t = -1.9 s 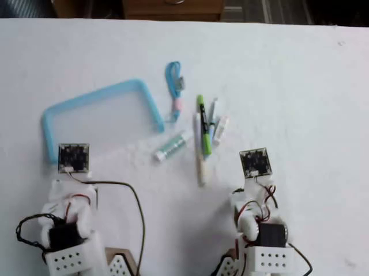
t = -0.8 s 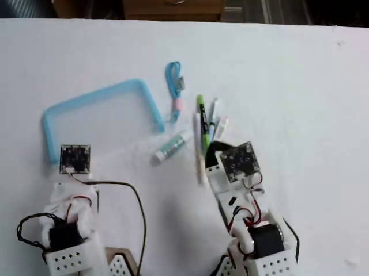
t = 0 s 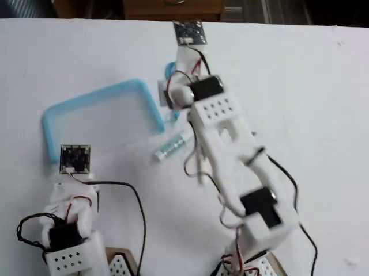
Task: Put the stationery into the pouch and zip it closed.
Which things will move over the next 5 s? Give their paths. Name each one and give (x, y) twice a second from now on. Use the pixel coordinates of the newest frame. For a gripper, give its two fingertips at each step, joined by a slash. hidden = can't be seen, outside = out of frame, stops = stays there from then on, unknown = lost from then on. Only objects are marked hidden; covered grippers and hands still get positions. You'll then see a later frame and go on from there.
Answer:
clear pouch with blue zipper: (103, 121) (103, 121) (103, 121) (104, 118) (109, 106) (113, 97) (116, 101) (119, 105) (121, 107) stops
left gripper: (81, 177)/(76, 177) (81, 177)/(76, 177) (81, 177)/(76, 177) (82, 171)/(76, 171) (91, 140)/(77, 142) (101, 113)/(82, 115) (118, 101)/(105, 101) (134, 89)/(127, 87) (153, 87)/(150, 83) (164, 92)/(159, 87) (155, 90)/(147, 85)
right gripper: (168, 95)/(193, 87) (170, 95)/(189, 89) (179, 95)/(192, 91) (184, 88)/(189, 86) (181, 57)/(187, 55) (177, 32)/(184, 31) (167, 30)/(175, 28) (157, 28)/(165, 26) (149, 27)/(158, 26) (146, 29)/(154, 27) (144, 30)/(153, 28)

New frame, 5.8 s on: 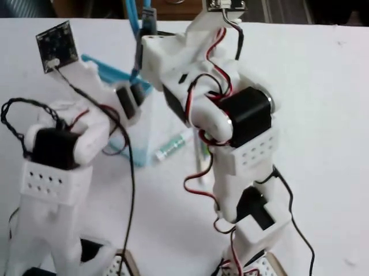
clear pouch with blue zipper: (118, 109) (104, 122) (90, 108) (88, 105) (89, 124) (86, 132) stops
left gripper: (142, 87)/(128, 81) (110, 116)/(104, 112) (87, 115)/(83, 112) (87, 125)/(82, 122) (88, 139)/(83, 136) (86, 135)/(81, 133) (87, 127)/(82, 125) stops
right gripper: (142, 31)/(150, 29) (137, 35)/(143, 32) (147, 42)/(153, 36) (158, 64)/(164, 58) (160, 84)/(176, 79) (164, 111)/(189, 99) (159, 151)/(186, 126) (139, 160)/(172, 133) (123, 154)/(156, 130) (112, 157)/(143, 132) (111, 144)/(135, 126)

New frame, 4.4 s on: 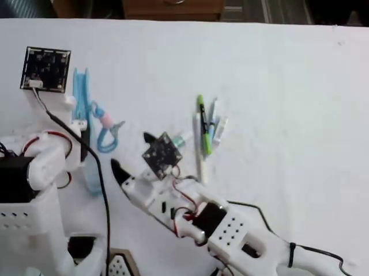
clear pouch with blue zipper: (85, 131) (85, 131) (85, 131) (85, 131) (86, 131) (90, 132) (102, 135) (108, 136) (92, 141) (92, 138) (92, 135)
left gripper: (86, 128)/(82, 127) (86, 128)/(82, 127) (86, 128)/(82, 127) (86, 128)/(82, 127) (87, 128)/(83, 128) (92, 134)/(88, 132) (101, 143)/(97, 140) (88, 143)/(84, 141) (81, 155)/(77, 153) (83, 149)/(78, 147) (84, 144)/(80, 141)
right gripper: (112, 159)/(145, 133) (111, 147)/(137, 127) (110, 135)/(129, 121) (97, 115)/(113, 108) (109, 96)/(116, 89) (143, 51)/(150, 39) (175, 20)/(182, 10) (190, 7)/(197, 1) (182, 37)/(193, 20) (165, 83)/(190, 43) (147, 129)/(187, 67)

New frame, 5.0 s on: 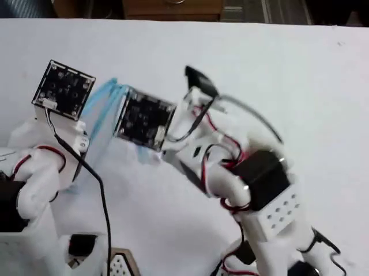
clear pouch with blue zipper: (92, 135) (92, 133) (92, 133) (92, 133) (95, 131) (100, 126) (120, 117) (114, 113) (112, 108) (105, 99) (95, 88)
left gripper: (84, 144)/(80, 141) (84, 143)/(80, 140) (84, 143)/(80, 140) (84, 143)/(80, 140) (85, 138)/(77, 136) (88, 125)/(69, 124) (93, 99)/(89, 94) (116, 101)/(112, 94) (101, 95)/(96, 88) (83, 79)/(78, 74) (78, 76)/(74, 73)
right gripper: (147, 129)/(187, 67) (126, 113)/(149, 71) (118, 94)/(131, 87) (108, 86)/(122, 84) (105, 95)/(117, 93) (110, 99)/(115, 97) (131, 92)/(136, 90) (125, 85)/(130, 83) (123, 84)/(128, 82) (120, 86)/(128, 84) (128, 86)/(137, 82)

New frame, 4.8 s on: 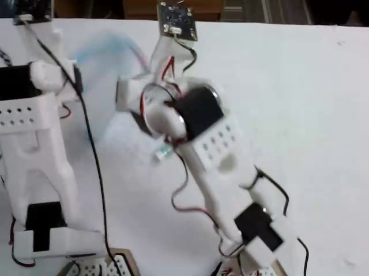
clear pouch with blue zipper: (101, 87) (95, 97) (125, 133) (118, 130) (116, 121) (116, 120) (116, 119) (115, 118) (115, 118) (113, 116) (109, 113)
green and white glue stick: (173, 146) (173, 146) (173, 146) (174, 146) (174, 146) (174, 146) (175, 147) (176, 150) (185, 130) (173, 108) (145, 87)
left gripper: (79, 69)/(75, 65) (82, 92)/(78, 89) (107, 135)/(103, 131) (100, 130)/(96, 125) (97, 114)/(93, 110) (97, 113)/(93, 109) (95, 112)/(91, 108) (95, 112)/(91, 108) (95, 112)/(91, 108) (94, 111)/(90, 107) (93, 109)/(89, 106)
right gripper: (120, 84)/(131, 81) (150, 85)/(156, 81) (218, 72)/(225, 68) (202, 103)/(218, 100) (179, 127)/(197, 128) (184, 127)/(200, 129) (178, 134)/(194, 141) (177, 137)/(189, 144) (182, 120)/(193, 125) (170, 96)/(181, 101) (145, 72)/(156, 76)

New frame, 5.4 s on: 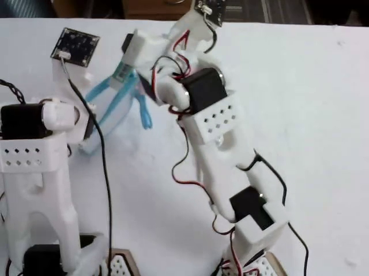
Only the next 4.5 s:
green and white glue stick: (123, 70) (115, 81) hidden hidden hidden hidden hidden hidden hidden hidden
green and black marker: hidden hidden (205, 125) (205, 125) (205, 126) (204, 128) (204, 130) (201, 130) (195, 133) (190, 143)
long white pen: (201, 150) (201, 150) (201, 150) (201, 150) (201, 150) (200, 150) (200, 150) (199, 151) (194, 154) (189, 163)
blue and white pen: hidden (213, 121) (213, 121) (213, 121) hidden hidden hidden (207, 127) (203, 126) hidden
small white eraser: (221, 130) (221, 130) (221, 130) (221, 130) (221, 130) (221, 130) (221, 130) hidden hidden (210, 148)
right gripper: (125, 52)/(135, 57) (116, 65)/(127, 69) (108, 72)/(124, 75) (162, 76)/(183, 75) (197, 101)/(221, 98) (193, 125)/(220, 122) (194, 127)/(216, 124) (193, 127)/(208, 124) (186, 125)/(201, 121) (177, 124)/(195, 120)

